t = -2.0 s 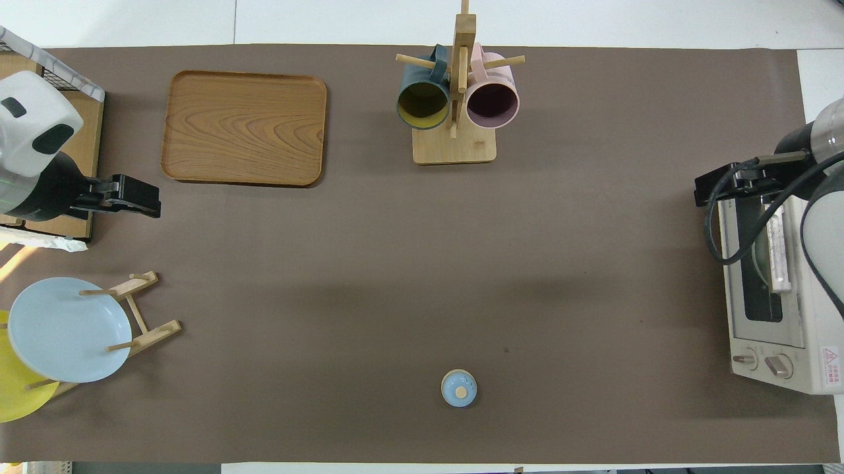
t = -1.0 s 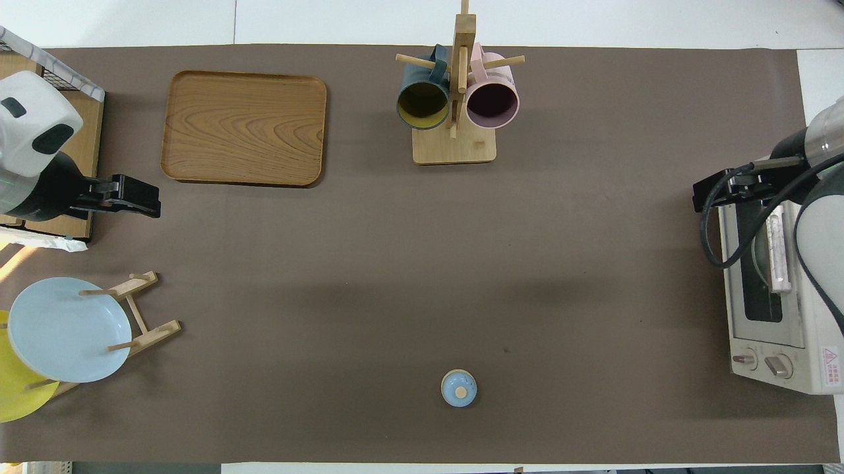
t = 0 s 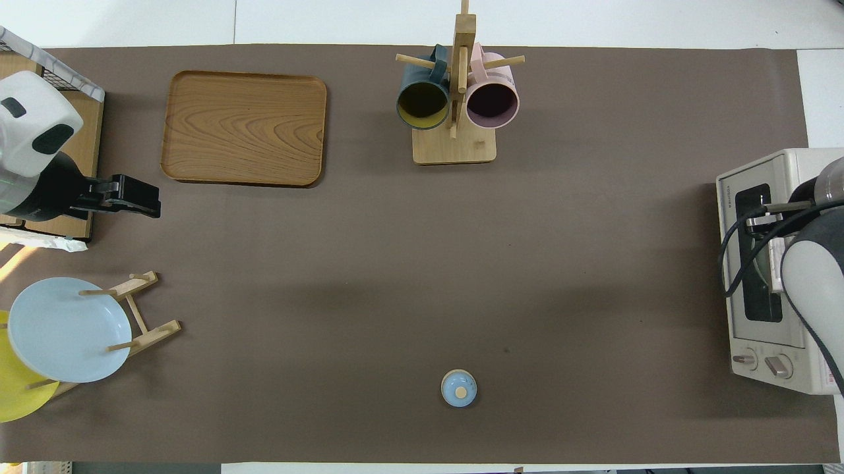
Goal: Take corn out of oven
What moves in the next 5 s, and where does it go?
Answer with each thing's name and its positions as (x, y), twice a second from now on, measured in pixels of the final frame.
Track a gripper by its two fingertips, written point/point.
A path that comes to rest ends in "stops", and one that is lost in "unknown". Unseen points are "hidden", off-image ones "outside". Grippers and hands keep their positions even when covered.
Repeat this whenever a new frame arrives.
toaster oven door: (761, 250) (761, 250) (757, 250) (742, 252) (711, 254) (695, 257) (686, 258) stops
robot's right gripper: (775, 239)/(774, 239) (783, 242)/(782, 242) (781, 244)/(780, 244) (740, 242)/(740, 242) (680, 238)/(680, 238) (648, 237)/(648, 237) (632, 240)/(632, 240) (606, 229)/(606, 229) (678, 235)/(646, 231) (708, 248)/(682, 245) (707, 256)/(682, 254)

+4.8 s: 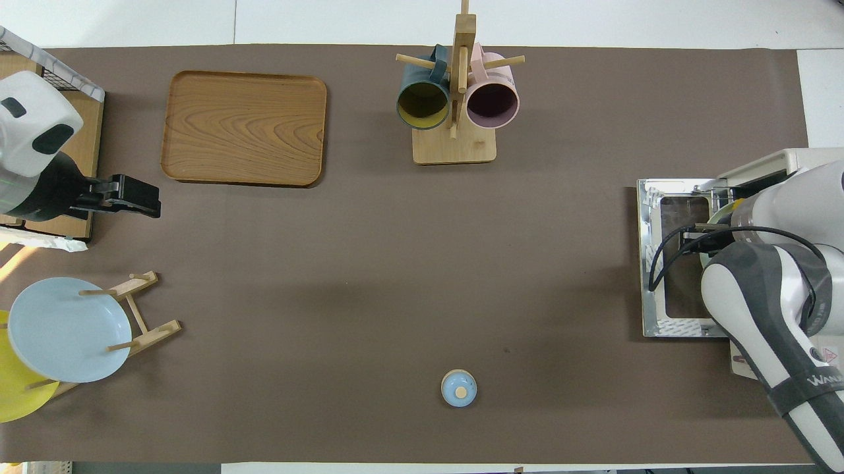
light green plate: (750, 254) (749, 252) (747, 252) (654, 246) (518, 253) (460, 266) stops
yellow corn cob: (752, 253) (749, 250) (747, 250) (656, 243) (525, 251) (464, 265) (452, 267) stops
robot's left gripper: (152, 207)/(83, 209) (152, 207)/(83, 209) (152, 207)/(83, 209) (152, 207)/(83, 209) (152, 207)/(83, 209) (151, 206)/(82, 209) (151, 206)/(82, 209) (194, 210)/(126, 209) (345, 236)/(285, 234) (455, 261)/(403, 256) (482, 271)/(435, 267)
robot's right gripper: (709, 251)/(684, 249) (699, 260)/(691, 260) (687, 257)/(686, 257) (578, 244)/(577, 244) (444, 258)/(443, 258) (414, 263)/(412, 263) (429, 246)/(415, 243) (533, 225)/(532, 225) (610, 248)/(610, 248) (633, 251)/(633, 251) (634, 250)/(634, 250)

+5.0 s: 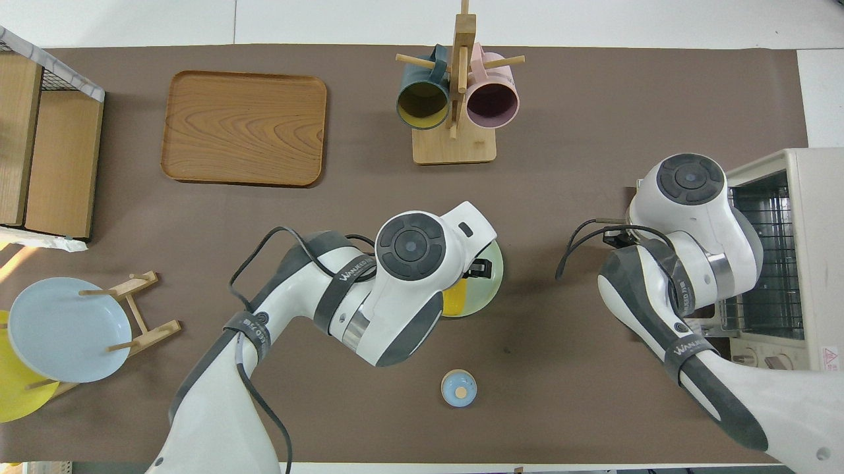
toaster oven door: (686, 258) (718, 254) (746, 251) (761, 250) stops
yellow corn cob: (454, 267) (454, 267) (448, 260) (383, 224) (283, 182) (240, 132) (245, 119) stops
robot's left gripper: (482, 270)/(434, 266) (475, 272)/(429, 268) (467, 270)/(439, 268) (406, 229)/(375, 231) (236, 167)/(204, 170) (245, 134)/(217, 137) (258, 121)/(231, 123) (259, 117)/(216, 119) (211, 102)/(157, 106) (129, 144)/(61, 153) (117, 221)/(47, 232)
robot's right gripper: (634, 250)/(633, 250) (674, 241)/(673, 241) (755, 237)/(754, 237) (780, 242)/(779, 243) (754, 233)/(743, 234) (725, 225)/(673, 228) (720, 212)/(654, 217) (718, 209)/(652, 215) (725, 217)/(658, 222) stops

